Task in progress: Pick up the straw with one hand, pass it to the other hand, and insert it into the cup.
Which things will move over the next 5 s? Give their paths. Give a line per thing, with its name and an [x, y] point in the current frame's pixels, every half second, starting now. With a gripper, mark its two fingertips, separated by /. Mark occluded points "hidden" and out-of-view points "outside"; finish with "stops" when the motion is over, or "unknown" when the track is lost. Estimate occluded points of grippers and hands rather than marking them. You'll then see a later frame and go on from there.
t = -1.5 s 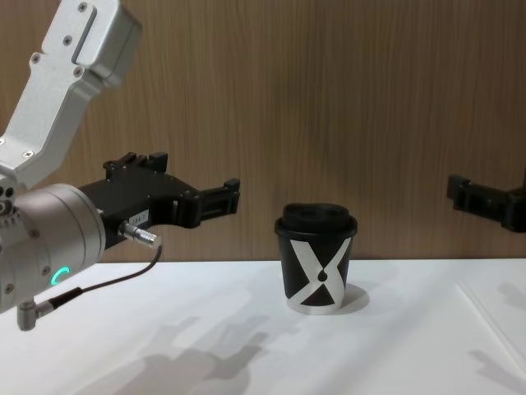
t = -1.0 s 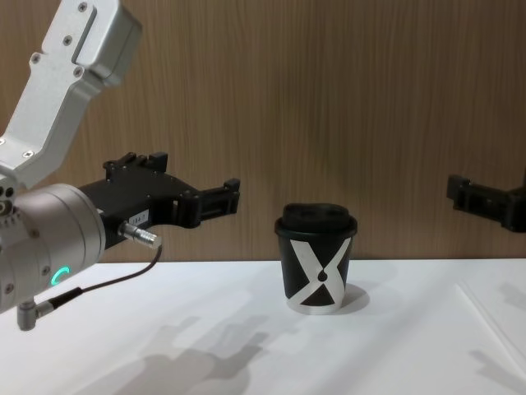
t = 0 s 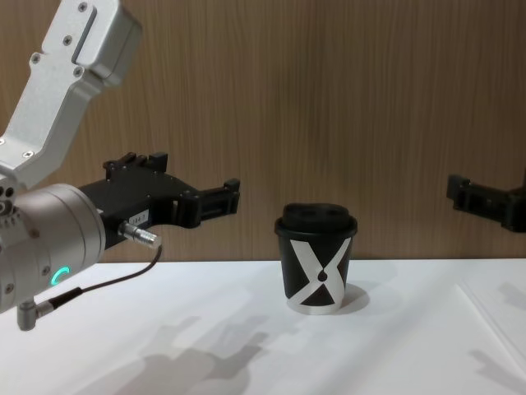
right gripper: [454, 187]/[524, 169] [457, 193]/[524, 175] [461, 199]/[524, 181] [470, 230]/[524, 211] [482, 278]/[524, 256] [492, 323]/[524, 300] [494, 343]/[524, 319] [492, 351]/[524, 328] [483, 358]/[524, 334] [477, 358]/[524, 334] [477, 358]/[524, 334]

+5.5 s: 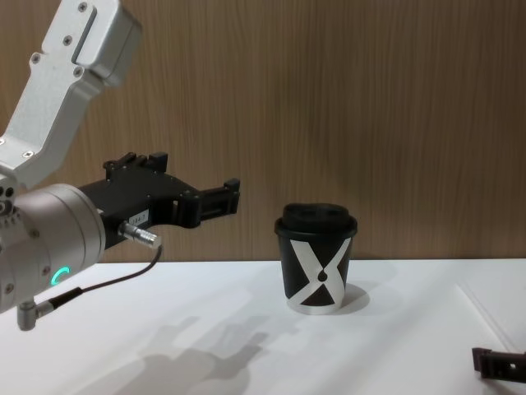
white straw: [494, 328] [494, 328] [494, 328] [494, 328] [459, 324] [459, 324] [466, 299] [487, 246] [500, 180] [492, 121] [462, 83]
right gripper: [478, 359]/[524, 335] [478, 360]/[524, 337] [483, 360]/[524, 338] [501, 357]/[524, 346] [518, 356]/[524, 353] [518, 356]/[524, 353] [524, 334]/[524, 331] outside outside outside outside

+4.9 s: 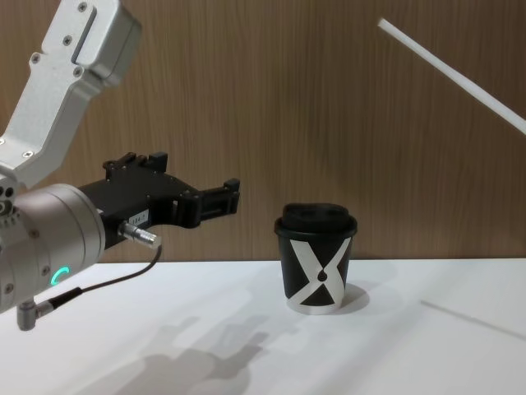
white straw: [468, 86] [436, 68] [421, 64] [415, 62] [411, 60] stops
left gripper: [233, 191]/[161, 163] [233, 191]/[161, 163] [233, 191]/[161, 163] [237, 190]/[165, 163] [253, 185]/[181, 160] [286, 164]/[217, 149] [314, 117]/[251, 119] [330, 69]/[272, 106] [337, 29]/[289, 87] [332, 4]/[308, 61] [336, 0]/[323, 49]
right gripper: outside [524, 129]/[524, 123] [508, 123]/[514, 115] [501, 120]/[507, 112] [497, 118]/[502, 109] stops

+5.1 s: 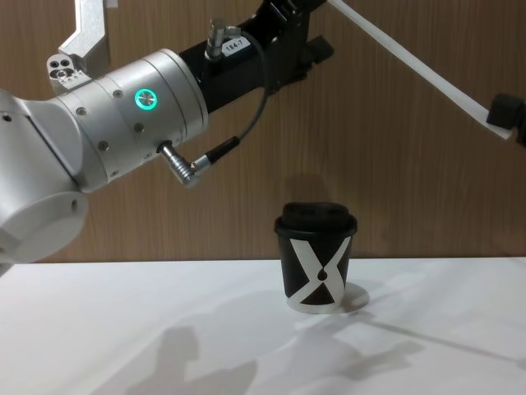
white straw: [411, 60] [411, 60] [411, 61] [410, 64] [408, 66] [394, 73] [369, 81] [338, 88] [324, 93] [313, 97] [314, 100]
left gripper: [337, 0]/[325, 48] [338, 0]/[333, 38] [340, 3]/[338, 28] [342, 7]/[342, 18] [341, 7]/[342, 15] [335, 7]/[336, 14] [328, 8]/[328, 13] [319, 17]/[316, 21] [314, 32]/[310, 34] [311, 45]/[306, 46] [312, 51]/[307, 52]
right gripper: [496, 118]/[501, 109] [496, 118]/[501, 109] [495, 118]/[501, 109] [495, 118]/[501, 109] [484, 120]/[502, 101] [474, 126]/[507, 92] [472, 132]/[511, 89] stops

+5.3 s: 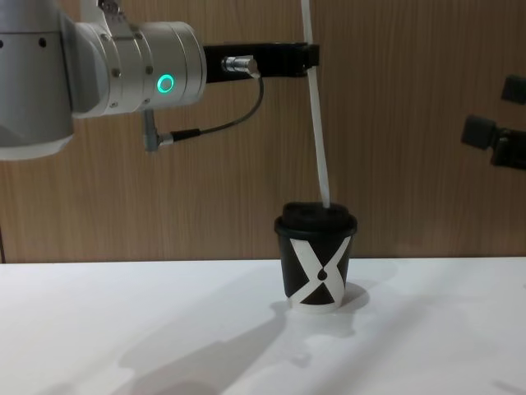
white straw: [315, 102] [314, 105] [317, 102] [321, 109] [324, 116] [330, 158] [336, 208] [338, 216] stops
left gripper: [313, 55]/[308, 56] [311, 60]/[307, 61] [314, 58]/[309, 58] [318, 64]/[313, 65] [322, 71]/[317, 72] [330, 79]/[316, 79] [347, 85]/[301, 85] [354, 86]/[291, 86] [346, 86]/[282, 86] [343, 80]/[278, 77] [345, 70]/[278, 67]
right gripper: [472, 132]/[511, 89] [472, 132]/[511, 89] [472, 132]/[511, 89] [472, 132]/[511, 89] [472, 132]/[511, 89] [472, 132]/[511, 89] [472, 132]/[511, 89] [465, 113]/[507, 75] [438, 43]/[489, 23] [421, 5]/[481, 2] [426, 0]/[491, 0]

